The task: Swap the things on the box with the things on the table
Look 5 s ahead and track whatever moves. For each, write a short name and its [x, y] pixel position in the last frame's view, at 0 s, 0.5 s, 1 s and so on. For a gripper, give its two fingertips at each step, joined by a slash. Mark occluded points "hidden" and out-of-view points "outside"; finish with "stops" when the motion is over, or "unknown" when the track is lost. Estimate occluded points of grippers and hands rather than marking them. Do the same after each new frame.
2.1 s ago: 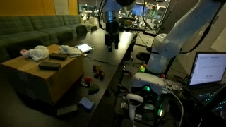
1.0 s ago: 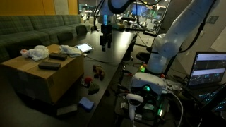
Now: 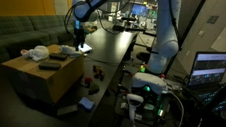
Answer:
white cloth: [70, 51] [70, 51] [70, 51] [70, 51] [70, 51] [70, 51] [75, 51] [80, 51] [89, 53] [98, 54] [102, 56]
gripper: [82, 48]/[78, 51] [76, 47]/[71, 51] [72, 48]/[67, 52] [72, 50]/[67, 54] [71, 50]/[67, 54] [71, 51]/[69, 53] [74, 52]/[73, 52] [81, 49]/[81, 50] [90, 49]/[90, 50] [99, 50]/[98, 50] [104, 53]/[103, 53]

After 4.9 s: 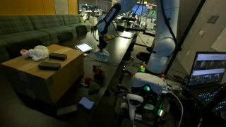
white cloth: [102, 55] [104, 60] [105, 63] [106, 66] stops
brown plush animal: [99, 72] [99, 72] [99, 72] [99, 72] [99, 72] [99, 72] [99, 72] [99, 72] [99, 73] [99, 71] [97, 63]
gripper: [103, 52]/[102, 52] [105, 57]/[104, 57] [107, 59]/[106, 60] [107, 59]/[104, 60] [104, 59]/[98, 61] [100, 63]/[95, 65] [101, 67]/[96, 70] [101, 69]/[96, 72] [100, 71]/[98, 73] [100, 70]/[99, 71] [97, 63]/[96, 63]

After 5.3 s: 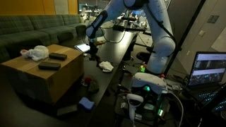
brown plush animal: [95, 58] [88, 51] [79, 47] [74, 49] [70, 52] [68, 51] [67, 50] [66, 49] stops
gripper: [95, 57]/[94, 58] [86, 49]/[85, 49] [78, 44]/[76, 44] [71, 46]/[70, 46] [68, 49]/[66, 50] [68, 46]/[62, 49] [64, 45]/[57, 48] [61, 46]/[54, 50] [61, 41]/[54, 44] [62, 44]/[54, 48] [63, 49]/[56, 54]

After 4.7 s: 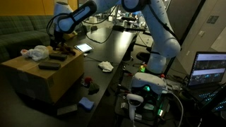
dark whiteboard eraser: [58, 56] [58, 57] [58, 57] [59, 57] [58, 57] [56, 58] [56, 58] [58, 57] [64, 54] [76, 51] [88, 53]
gripper: [62, 46]/[55, 50] [63, 51]/[56, 55] [64, 53]/[58, 57] [65, 54]/[60, 58] [65, 55]/[60, 59] [65, 57]/[60, 61] [63, 59]/[60, 61] [64, 58]/[61, 61] [69, 53]/[66, 56] [82, 51]/[80, 53] [94, 55]/[92, 57]

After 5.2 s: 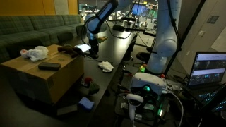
dark whiteboard eraser: [91, 55] [94, 60] [96, 66] [97, 71] [97, 77] stops
gripper: [96, 56]/[94, 58] [97, 59]/[95, 61] [101, 66]/[99, 68] [102, 72]/[100, 74] [102, 74]/[98, 76] [100, 72]/[96, 76] [96, 73]/[91, 76] [92, 74]/[87, 78] [91, 76]/[87, 80] [90, 78]/[87, 82] [89, 79]/[87, 82]

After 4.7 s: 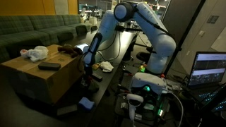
red and green plush radish: [91, 85] [91, 85] [92, 81] [94, 77] [95, 72] [88, 61] [81, 51] [72, 49] [64, 52] [60, 54] [59, 55]
gripper: [90, 78]/[87, 82] [89, 80]/[87, 82] [89, 80]/[88, 81] [92, 78]/[92, 78] [93, 68]/[92, 69] [88, 55]/[88, 55] [79, 45]/[78, 46] [71, 44]/[70, 44] [62, 46]/[61, 47] [58, 49]/[57, 49] [59, 48]/[54, 50]

